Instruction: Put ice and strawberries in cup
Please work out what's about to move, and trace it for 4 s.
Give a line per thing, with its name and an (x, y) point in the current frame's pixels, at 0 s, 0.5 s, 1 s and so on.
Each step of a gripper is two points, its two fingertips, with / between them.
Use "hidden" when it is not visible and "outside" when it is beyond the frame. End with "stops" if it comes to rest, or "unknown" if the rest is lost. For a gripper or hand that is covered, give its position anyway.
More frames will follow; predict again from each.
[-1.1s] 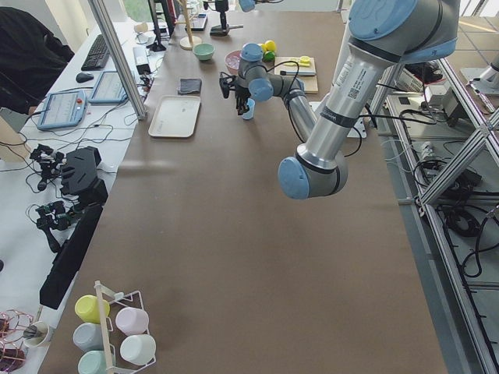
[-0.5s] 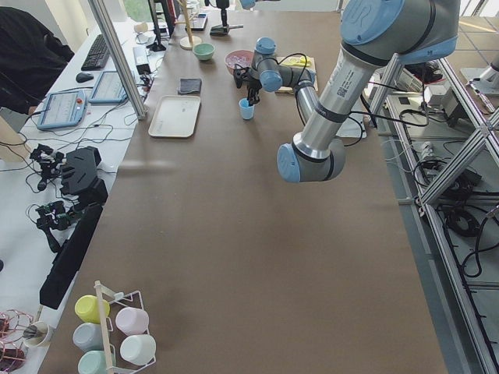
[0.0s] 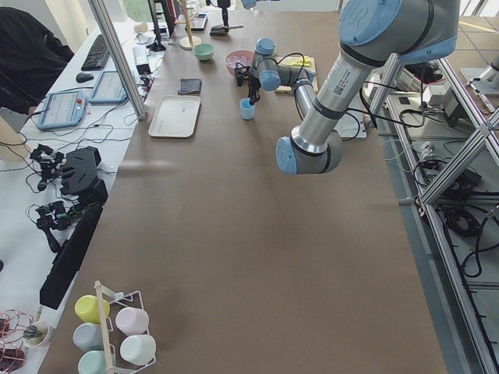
robot's left gripper: (251, 104)/(250, 99) (249, 106)/(246, 93) (234, 121)/(234, 108) (213, 155)/(219, 140) (211, 211)/(221, 192) (219, 246)/(225, 223) (222, 260)/(228, 234) (229, 265)/(237, 238) (233, 268)/(240, 240)
robot's right gripper: (228, 33)/(228, 28) (228, 32)/(228, 28) (231, 27)/(230, 22) (237, 18)/(235, 12) stops

